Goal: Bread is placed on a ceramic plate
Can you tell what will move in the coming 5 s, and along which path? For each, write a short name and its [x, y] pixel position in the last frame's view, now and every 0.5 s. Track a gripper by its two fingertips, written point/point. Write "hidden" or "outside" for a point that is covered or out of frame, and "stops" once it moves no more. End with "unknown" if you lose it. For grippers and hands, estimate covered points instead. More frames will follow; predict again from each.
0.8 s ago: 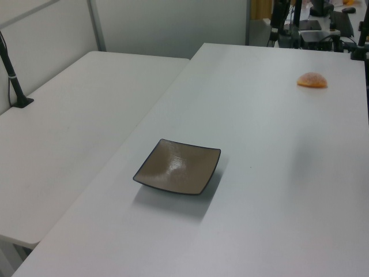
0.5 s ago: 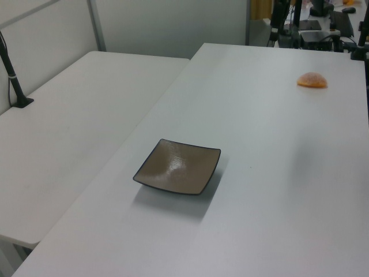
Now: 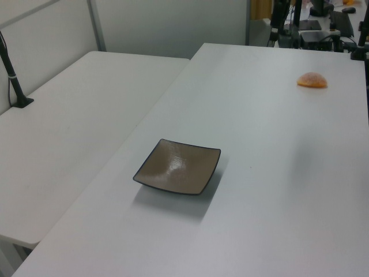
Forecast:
sugared bread roll: [312, 80] [312, 80] [312, 80] [312, 80] [312, 80] [312, 80] [312, 80] [312, 80] [312, 80] [311, 78] [306, 63]
gripper: [278, 33]/[272, 41] [281, 36]/[282, 44] [291, 30]/[294, 38] [309, 15]/[309, 23] [315, 29]/[313, 38] [315, 54]/[315, 65] [314, 68]/[314, 80] [313, 74]/[314, 85] [314, 80]/[314, 88] [313, 82]/[313, 85] [309, 67]/[310, 70]

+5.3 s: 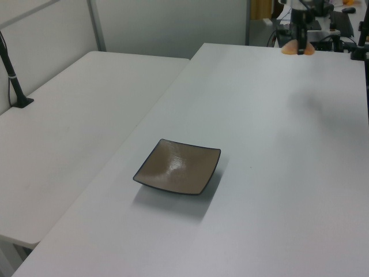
sugared bread roll: [298, 48] [267, 47] [233, 79] [196, 122] [182, 152] [178, 164] stops
gripper: [300, 52]/[300, 56] [267, 51]/[268, 55] [238, 83]/[238, 87] [198, 125]/[197, 130] [185, 154]/[183, 160] [180, 166]/[178, 173] [180, 164]/[177, 175] [182, 158]/[177, 176] [184, 133]/[176, 148] [239, 71]/[229, 84] [292, 35]/[283, 46]

